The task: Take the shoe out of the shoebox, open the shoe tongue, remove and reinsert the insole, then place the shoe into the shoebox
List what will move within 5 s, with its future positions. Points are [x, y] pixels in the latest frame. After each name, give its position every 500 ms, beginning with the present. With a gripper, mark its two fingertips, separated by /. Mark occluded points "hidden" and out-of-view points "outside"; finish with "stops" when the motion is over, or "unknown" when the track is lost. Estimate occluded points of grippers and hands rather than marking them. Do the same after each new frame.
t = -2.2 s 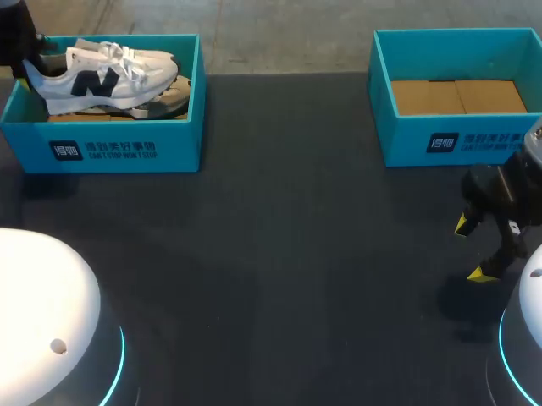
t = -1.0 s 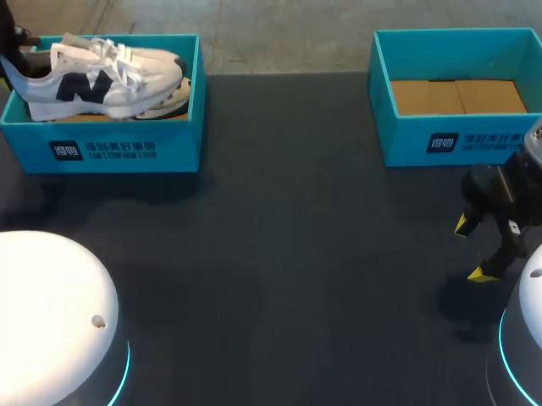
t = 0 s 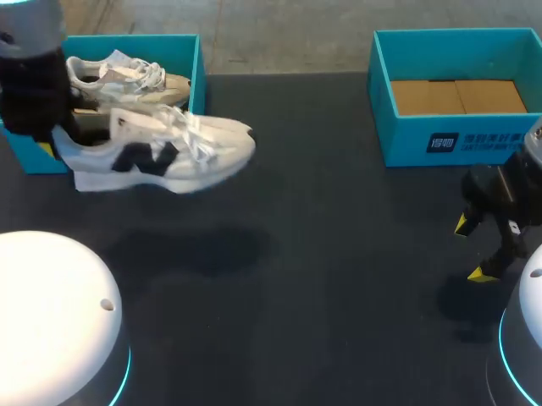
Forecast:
white sneaker with black logo: [154, 151] [171, 166] [188, 182] [228, 232] [266, 271] [285, 289] [290, 293] [292, 293] [296, 294] stops
robot's left gripper: [69, 155]/[59, 154] [96, 170]/[86, 170] [99, 179]/[88, 179] [140, 242]/[130, 241] [183, 269]/[174, 268] [200, 286]/[191, 285] [203, 291]/[194, 290] [215, 289]/[207, 288] [217, 293]/[209, 292] [219, 292]/[210, 291] [244, 288]/[199, 287]

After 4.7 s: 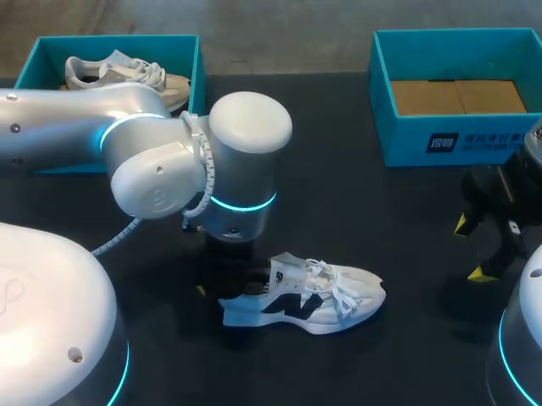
robot's left gripper: [229, 292]/[207, 290] [241, 276]/[191, 279] [215, 248]/[163, 264] [214, 234]/[169, 264] [212, 231]/[169, 264] [183, 226]/[151, 268] [170, 232]/[157, 277] [177, 249]/[167, 293] [180, 255]/[170, 298] [179, 259]/[171, 297] [185, 264]/[178, 303]

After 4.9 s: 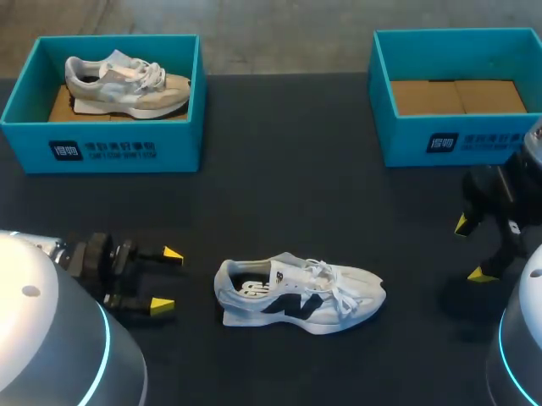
robot's left gripper: [182, 263]/[174, 301] [197, 268]/[191, 307] [215, 266]/[210, 305] [225, 268]/[220, 307] [234, 271]/[230, 310] [243, 272]/[239, 311] [253, 276]/[248, 316] [254, 279]/[248, 318] [260, 275]/[256, 314] stops

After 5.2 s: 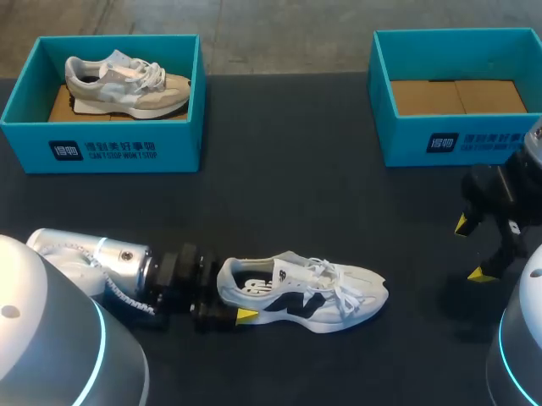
robot's right gripper: [473, 279]/[461, 237] [461, 276]/[453, 235] [405, 269]/[419, 230] [365, 274]/[402, 250] [362, 275]/[405, 258] [327, 270]/[377, 257] [291, 272]/[344, 260] [272, 272]/[324, 259] [261, 284]/[311, 270] [254, 284]/[302, 268] [271, 279]/[316, 261]

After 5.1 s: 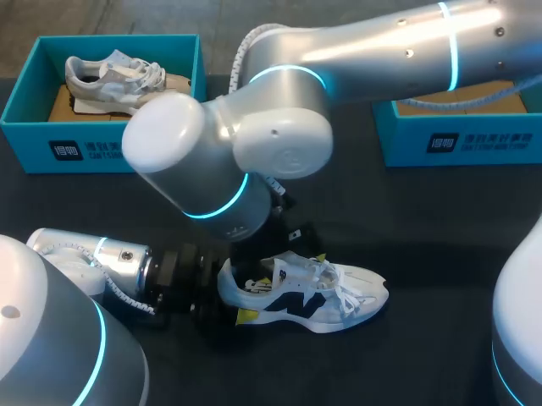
robot's right gripper: [275, 280]/[318, 261] [294, 284]/[334, 260] [290, 285]/[330, 262] [304, 280]/[334, 264] [309, 280]/[331, 271] [319, 277]/[320, 277] [350, 278]/[351, 277] [371, 279]/[372, 278] [359, 279]/[388, 274] [371, 274]/[412, 258] [365, 261]/[384, 235]

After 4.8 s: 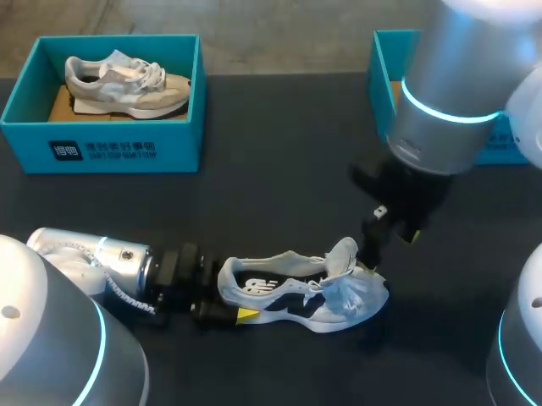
robot's right gripper: [369, 271]/[402, 242] [346, 250]/[349, 240] [319, 249]/[319, 249] [285, 265]/[285, 265] [270, 279]/[270, 279] [267, 285]/[267, 285] [273, 283]/[273, 283] [281, 286]/[281, 286] [297, 282]/[297, 282] [304, 290]/[306, 280] [301, 300]/[305, 286]

